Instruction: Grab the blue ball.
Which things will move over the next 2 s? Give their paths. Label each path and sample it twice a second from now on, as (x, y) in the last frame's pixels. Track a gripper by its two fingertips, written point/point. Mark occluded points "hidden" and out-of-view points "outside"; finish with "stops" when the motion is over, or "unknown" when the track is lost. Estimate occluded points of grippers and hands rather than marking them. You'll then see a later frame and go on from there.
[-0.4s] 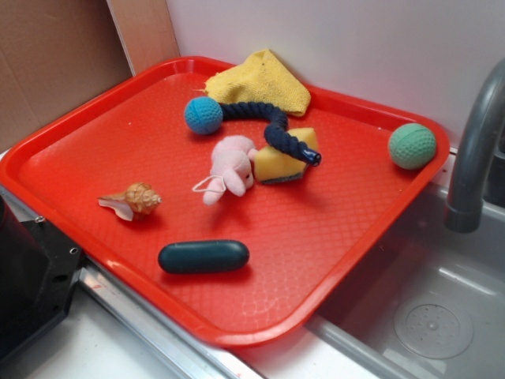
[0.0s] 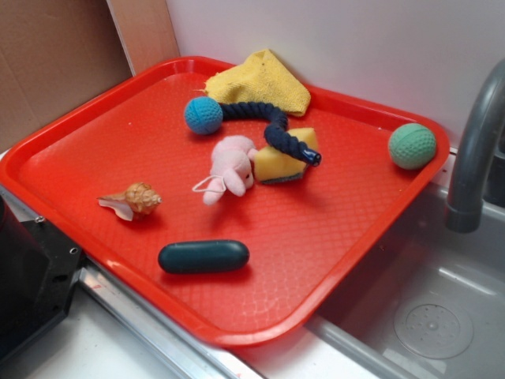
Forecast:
blue dimpled ball: (204, 115) (204, 115) (204, 115) (209, 121) (212, 124)
robot's right gripper: outside (88, 25)/(142, 17) (162, 78)/(215, 76) (173, 125)/(225, 131) (177, 122)/(213, 129)

